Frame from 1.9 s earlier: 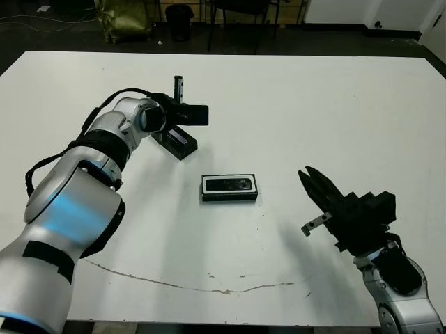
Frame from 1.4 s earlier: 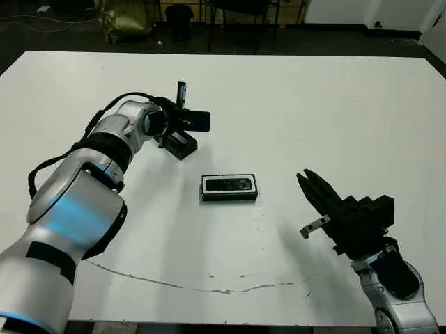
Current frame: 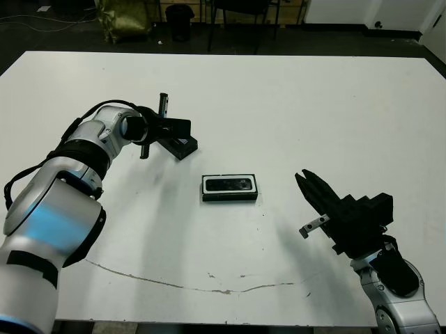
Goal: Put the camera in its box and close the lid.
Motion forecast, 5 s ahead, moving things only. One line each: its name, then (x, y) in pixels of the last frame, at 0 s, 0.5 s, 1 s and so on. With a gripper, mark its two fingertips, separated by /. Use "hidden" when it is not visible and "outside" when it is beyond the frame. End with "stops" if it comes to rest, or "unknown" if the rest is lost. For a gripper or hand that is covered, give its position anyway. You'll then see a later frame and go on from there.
left gripper: (176, 131)/(174, 137) (170, 138)/(168, 143) (157, 145)/(155, 151) (152, 141)/(151, 147) (151, 94)/(150, 101) (182, 54)/(181, 61) (203, 86)/(201, 93) (206, 105)/(204, 111) (206, 117)/(204, 122) (206, 128)/(203, 134) (195, 140)/(192, 146)
right gripper: (295, 173)/(302, 169) (295, 174)/(302, 171) (294, 175)/(302, 171) (293, 177)/(300, 173) (293, 177)/(301, 173) (293, 178)/(300, 174) (296, 186)/(302, 182) (295, 193)/(302, 190) (293, 200)/(300, 196) (291, 207)/(298, 203) (290, 209)/(296, 206)

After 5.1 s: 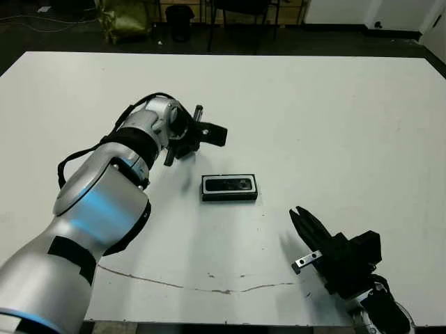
black box lid: (176, 138) (171, 135) (165, 132) stops
left gripper: (193, 143)/(190, 148) (184, 145)/(180, 151) (174, 147)/(171, 153) (159, 148)/(155, 155) (143, 150)/(140, 156) (129, 147)/(126, 153) (135, 99)/(143, 114) (144, 75)/(162, 91) (145, 86)/(167, 95) (147, 97)/(173, 98) (136, 100)/(176, 95)
right gripper: (290, 209)/(296, 206) (288, 208)/(294, 205) (286, 207)/(293, 204) (283, 207)/(290, 204) (281, 207)/(287, 203) (278, 208)/(285, 204) (275, 209)/(282, 205) (271, 206)/(278, 203) (267, 204)/(274, 200) (264, 201)/(270, 197) (261, 199)/(267, 195)

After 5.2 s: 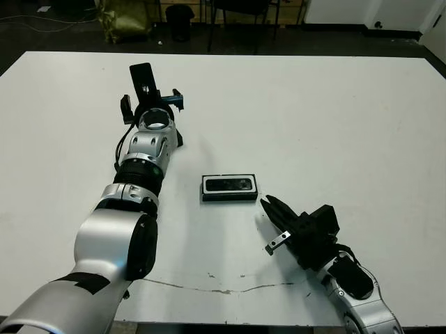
left gripper: (128, 99)/(176, 92) (132, 104)/(179, 99) (136, 116)/(181, 106) (139, 124)/(182, 111) (140, 125)/(184, 116) (143, 128)/(187, 121) (143, 134)/(186, 129) (143, 137)/(186, 133) (139, 142)/(182, 131) (143, 141)/(182, 131) (151, 139)/(181, 133)
right gripper: (261, 199)/(266, 195) (254, 199)/(260, 195) (255, 198)/(260, 194) (255, 198)/(261, 194) (255, 200)/(261, 196) (254, 201)/(261, 197) (254, 202)/(261, 198) (254, 204)/(261, 200) (254, 206)/(261, 202) stops

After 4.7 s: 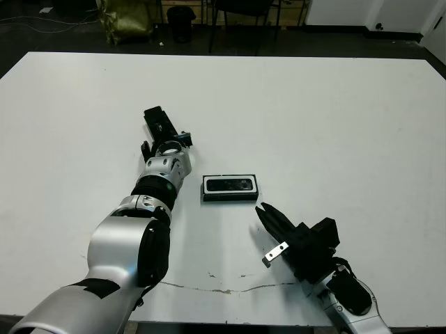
black box lid: (164, 131) (165, 129) (164, 129) (147, 103) (153, 103) (177, 117) (203, 133) (230, 150) (239, 154) (237, 162) (236, 171)
left gripper: (146, 141)/(183, 131) (155, 138)/(179, 134) (153, 138)/(178, 136) (136, 115)/(161, 115) (139, 116)/(165, 119) (158, 121)/(180, 134) (180, 127)/(195, 150) (201, 132)/(210, 167) (212, 137)/(221, 169) (213, 145)/(220, 176) (213, 154)/(219, 184)
right gripper: (255, 207)/(261, 202) (255, 208)/(261, 204) (254, 209)/(260, 205) (254, 209)/(260, 205) (255, 212)/(262, 207) (273, 204)/(279, 200) (295, 195)/(301, 191) (316, 185)/(323, 182) (313, 192)/(319, 189) stops

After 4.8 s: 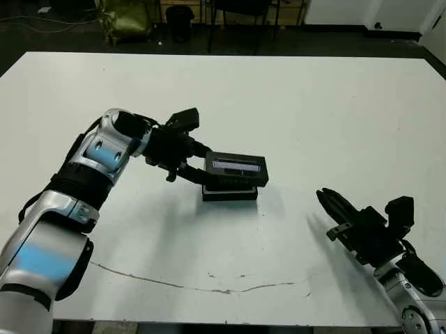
black box lid: (236, 169) (237, 174) (239, 179) (235, 180) (231, 182) (229, 183) stops
left gripper: (213, 152)/(219, 182) (214, 156)/(219, 187) (216, 161)/(220, 191) (213, 162)/(217, 192) (208, 163)/(213, 191) (205, 167)/(211, 195) (203, 170)/(210, 199) (206, 166)/(208, 202) (193, 162)/(192, 204) (137, 163)/(142, 205) (160, 151)/(168, 177)

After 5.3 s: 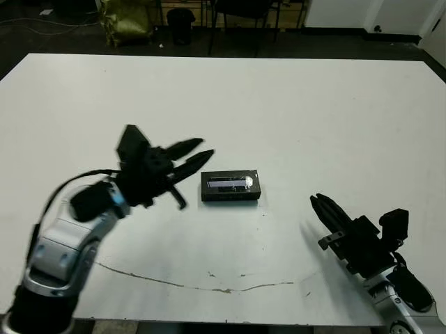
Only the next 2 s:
left gripper: (204, 140)/(215, 150) (212, 156)/(221, 163) (221, 173)/(228, 176) (219, 175)/(226, 178) (215, 175)/(222, 177)

